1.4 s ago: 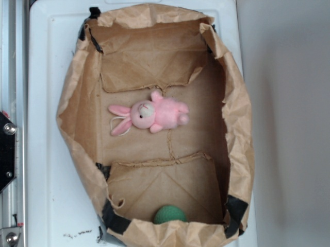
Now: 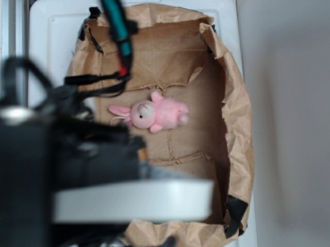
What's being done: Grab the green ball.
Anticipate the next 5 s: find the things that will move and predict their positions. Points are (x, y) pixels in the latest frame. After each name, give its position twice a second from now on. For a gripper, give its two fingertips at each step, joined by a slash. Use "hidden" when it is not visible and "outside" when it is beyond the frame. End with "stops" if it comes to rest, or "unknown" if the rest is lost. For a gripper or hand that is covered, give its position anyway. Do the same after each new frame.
black robot gripper: (98, 139)/(98, 226) (145, 118)/(145, 196) (175, 102)/(172, 173) (181, 94)/(170, 161) (186, 86)/(169, 149) (187, 83)/(164, 142) (168, 100)/(148, 158) (148, 118)/(132, 174) (160, 130)/(144, 185) (175, 139)/(160, 193) (174, 153)/(158, 203)

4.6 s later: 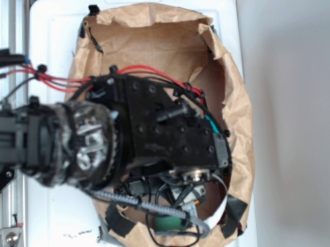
black robot gripper: (175, 139)/(160, 193) (173, 156)/(158, 206) (170, 170)/(155, 219) (174, 185)/(159, 232) (175, 193)/(161, 235) (176, 198)/(163, 235) (176, 204)/(164, 236) (167, 199)/(155, 231) (151, 183)/(142, 216) (151, 166)/(146, 201) (168, 152)/(167, 190)

